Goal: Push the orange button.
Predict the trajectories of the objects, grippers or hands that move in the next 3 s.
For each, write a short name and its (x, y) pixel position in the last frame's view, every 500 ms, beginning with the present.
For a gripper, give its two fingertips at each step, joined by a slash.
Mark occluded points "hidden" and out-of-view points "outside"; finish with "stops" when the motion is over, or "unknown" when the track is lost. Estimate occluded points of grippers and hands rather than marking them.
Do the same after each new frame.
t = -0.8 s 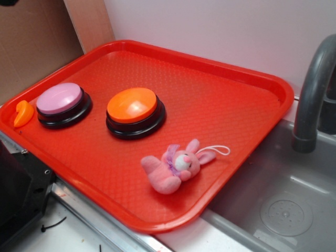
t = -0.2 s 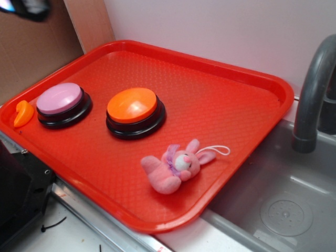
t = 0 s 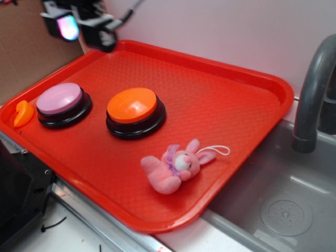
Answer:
robot's right gripper: (76, 43)/(106, 50) (120, 79)/(150, 89) (119, 96)/(147, 109) (122, 96)/(149, 109) (113, 79)/(141, 93) (106, 68)/(135, 80) (102, 63)/(132, 75)

